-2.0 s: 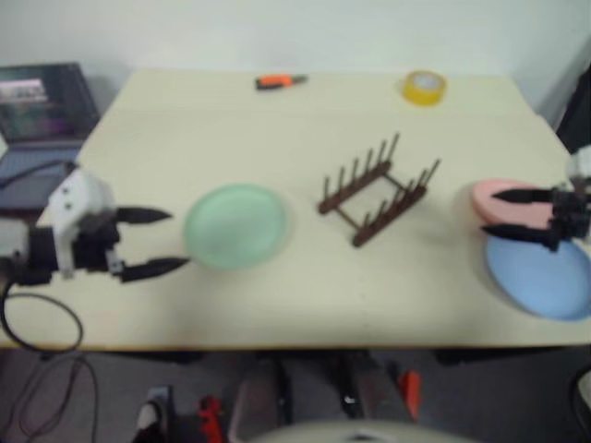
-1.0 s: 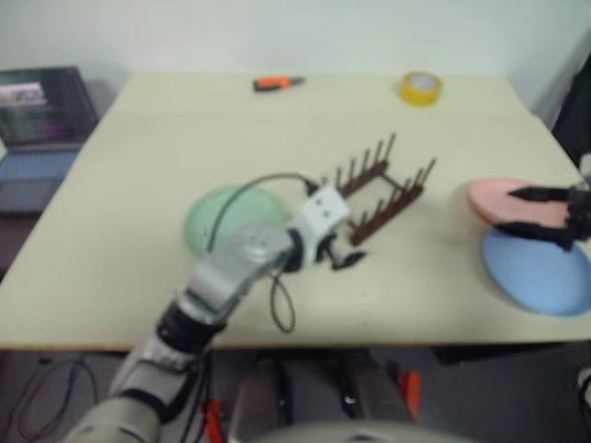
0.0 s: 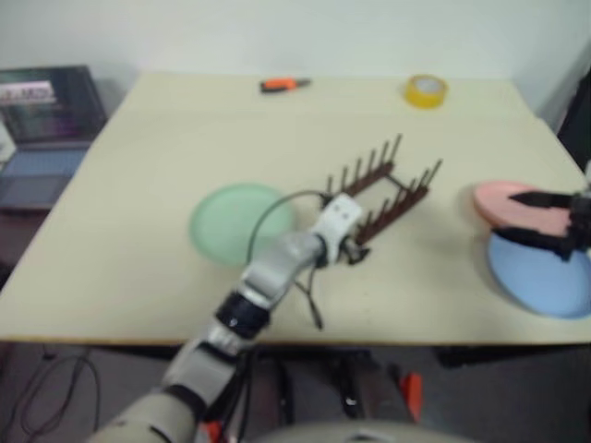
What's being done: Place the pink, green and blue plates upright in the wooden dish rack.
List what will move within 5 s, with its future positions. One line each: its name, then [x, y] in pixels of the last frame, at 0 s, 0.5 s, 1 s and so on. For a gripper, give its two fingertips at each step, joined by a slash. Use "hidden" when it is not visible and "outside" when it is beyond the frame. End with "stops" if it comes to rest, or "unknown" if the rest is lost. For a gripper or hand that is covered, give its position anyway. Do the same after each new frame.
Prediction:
dark wooden dish rack: [378, 195] [388, 197] [400, 201] [408, 204] [410, 209] [411, 212] [411, 212] [411, 212] [411, 212] [409, 210] [402, 199]
left gripper: [349, 224]/[370, 250] [355, 225]/[368, 244] [358, 223]/[365, 237] [365, 225]/[369, 237] [366, 228]/[369, 241] [363, 227]/[367, 244] [344, 218]/[349, 250] [345, 250]/[347, 265] [372, 264]/[375, 268] [376, 248]/[379, 252] [372, 230]/[375, 233]
right gripper: [507, 197]/[491, 230] [516, 199]/[496, 231] [522, 199]/[499, 231] [523, 199]/[498, 230] [522, 199]/[497, 230] [520, 199]/[495, 230] [509, 210]/[489, 237] [468, 245]/[461, 258] [442, 254]/[440, 257] [441, 238]/[438, 242] [436, 227]/[433, 231]

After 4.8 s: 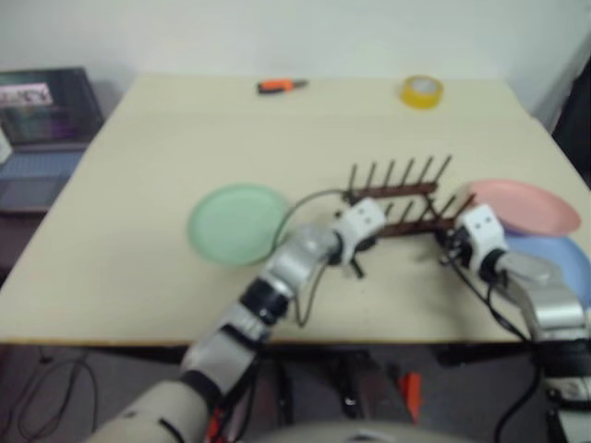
dark wooden dish rack: [403, 203] [402, 194] [399, 186] [399, 186] [399, 186] [409, 189] [409, 189] [409, 189] [412, 190] [405, 188] [399, 186]
pink plate: [525, 208] [525, 208] [525, 208] [525, 208] [525, 208] [537, 216] [537, 216] [537, 216] [540, 219] [533, 214] [526, 209]
blue plate: [541, 269] [541, 269] [541, 269] [541, 269] [541, 269] [551, 279] [551, 279] [551, 279] [555, 283] [548, 276] [542, 270]
left gripper: [375, 235]/[378, 239] [368, 221]/[370, 225] [361, 212]/[364, 216] [277, 182]/[295, 201] [194, 152]/[225, 186] [180, 203]/[210, 214] [199, 227]/[214, 212] [195, 229]/[209, 213] [213, 182]/[232, 195] [291, 177]/[307, 206] [333, 197]/[347, 226]
right gripper: [437, 230]/[434, 234] [435, 222]/[432, 226] [428, 215]/[426, 219] [404, 214]/[395, 236] [380, 213]/[365, 253] [360, 211]/[347, 251] [356, 211]/[345, 250] [356, 210]/[345, 250] [451, 184]/[431, 221] [530, 184]/[504, 217] [539, 200]/[515, 231]

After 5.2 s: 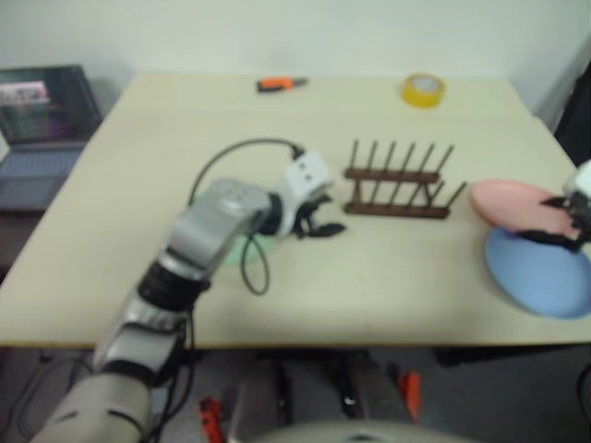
pink plate: [526, 209] [529, 209] [542, 199] [541, 154] [512, 134] [483, 114] [470, 118] [471, 136] [465, 150] [464, 158] [460, 157]
left gripper: [333, 199]/[347, 228] [331, 197]/[346, 226] [330, 196]/[345, 224] [335, 188]/[350, 217] [334, 169]/[353, 198] [334, 150]/[355, 179] [329, 144]/[351, 172] [325, 145]/[346, 172] [324, 148]/[345, 175] [332, 153]/[352, 179] [355, 173]/[369, 197]
right gripper: [538, 203]/[515, 234] [524, 219]/[509, 236] [526, 216]/[518, 221] [530, 173]/[524, 177] [509, 140]/[506, 145] [489, 108]/[487, 113] [481, 107]/[480, 112] [487, 122]/[486, 126] [479, 135]/[479, 140] [491, 142]/[485, 151] [539, 172]/[507, 205]

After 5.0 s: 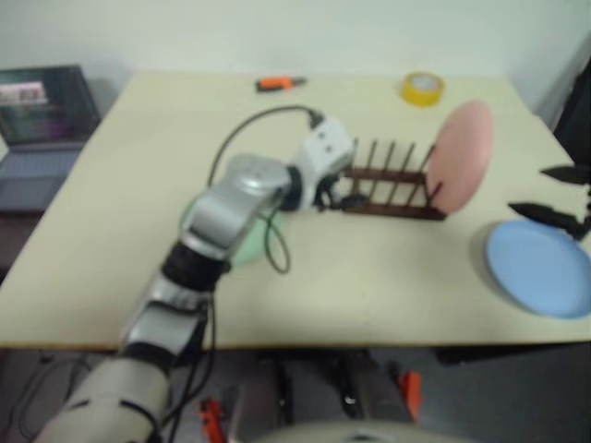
pink plate: [460, 157] [464, 159] [480, 164] [476, 163] [476, 162] [466, 158] [465, 158] [465, 158] [462, 160] stops
green plate: [231, 224] [231, 224] [239, 221] [235, 154] [255, 79] [269, 94] [259, 102] [262, 86] [281, 44] [339, 27] [424, 71]
blue plate: [544, 270] [544, 270] [556, 283] [554, 281] [552, 279] [545, 272] stops
left gripper: [355, 173]/[369, 197] [198, 150]/[223, 172] [203, 209]/[221, 206] [196, 138]/[203, 132] [212, 55]/[210, 46] [227, 68]/[224, 59] [220, 81]/[219, 66] [210, 102]/[220, 95] [191, 126]/[219, 162] [228, 157]/[256, 207] [280, 185]/[299, 231]
right gripper: [539, 172]/[507, 205] [498, 107]/[477, 167] [420, 149]/[408, 201] [365, 125]/[348, 179] [294, 103]/[273, 162] [264, 142]/[255, 182] [259, 156]/[258, 172] [262, 139]/[262, 145] [276, 93]/[273, 98] [333, 67]/[328, 71] [417, 83]/[416, 88]

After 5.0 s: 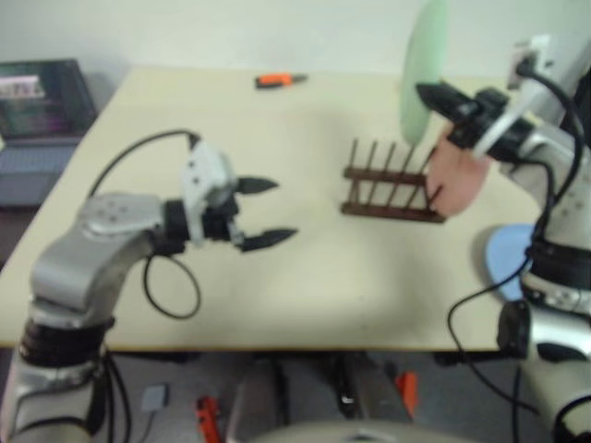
green plate: [424, 71] [423, 90] [424, 113] [421, 136] [419, 153] [420, 155] stops
blue plate: [541, 272] [541, 272] [541, 272] [541, 272] [541, 272] [543, 273] [545, 274] [546, 274] [546, 274] [540, 235] [557, 212]
left gripper: [280, 185]/[299, 231] [284, 188]/[302, 233] [284, 190]/[303, 234] [283, 190]/[302, 233] [287, 191]/[305, 234] [316, 202]/[331, 246] [344, 212]/[356, 258] [368, 220]/[377, 267] [368, 222]/[377, 269] [357, 204]/[370, 250] [383, 177]/[393, 228]
right gripper: [417, 83]/[416, 88] [418, 100]/[416, 105] [421, 120]/[419, 124] [418, 136]/[416, 140] [422, 152]/[418, 157] [457, 190]/[444, 205] [492, 229]/[470, 252] [515, 278]/[488, 303] [513, 287]/[498, 296] [523, 245]/[516, 248] [537, 221]/[532, 225]

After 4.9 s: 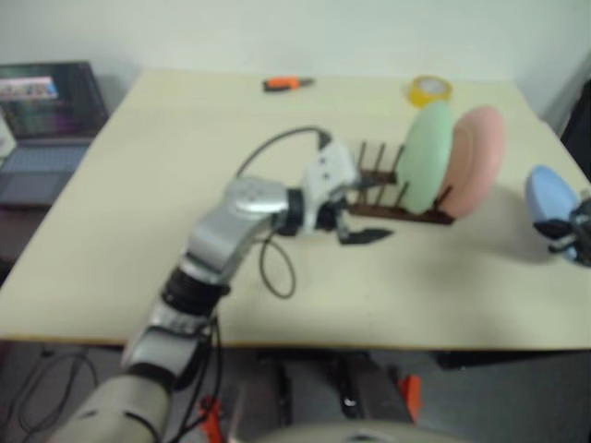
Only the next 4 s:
blue plate: [557, 212] hidden [404, 33] [394, 68] [385, 109] [389, 120] [387, 135] [385, 143] [383, 151]
left gripper: [383, 181]/[393, 233] [380, 160]/[393, 210] [316, 158]/[338, 199] [284, 160]/[311, 196] [280, 162]/[308, 198] [283, 165]/[311, 201] [281, 167]/[307, 203] [258, 169]/[284, 208] [235, 172]/[260, 212]
right gripper: [537, 221]/[532, 225] outside [411, 18]/[407, 23] [398, 59]/[395, 64] [388, 100]/[387, 103] [390, 110]/[388, 114] [401, 127]/[398, 132] [462, 150]/[454, 161] [523, 173]/[510, 191]

